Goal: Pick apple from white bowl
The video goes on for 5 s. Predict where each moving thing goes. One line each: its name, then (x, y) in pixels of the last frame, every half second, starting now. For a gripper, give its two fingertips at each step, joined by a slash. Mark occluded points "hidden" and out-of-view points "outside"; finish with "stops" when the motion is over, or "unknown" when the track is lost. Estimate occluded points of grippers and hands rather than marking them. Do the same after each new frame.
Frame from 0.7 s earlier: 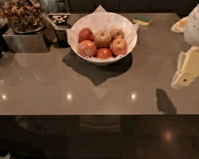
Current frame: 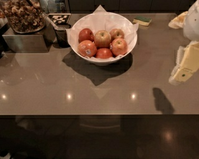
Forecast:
robot gripper: (173, 82)/(170, 25) (154, 61)/(145, 11) (136, 45)/(127, 3) (123, 37)/(116, 0) (120, 35)/(114, 0) (112, 32)/(106, 0) (109, 34)/(104, 0) (107, 41)/(102, 10) (105, 46)/(102, 16) (104, 47)/(101, 22) (101, 44)/(99, 29)

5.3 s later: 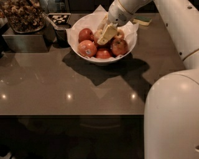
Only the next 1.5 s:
yellow-red apple: (102, 38) (102, 38) (103, 34) (103, 27)
robot gripper: (100, 43)/(99, 30) (100, 43)/(99, 30) (101, 38)/(99, 25) (102, 32)/(100, 16)

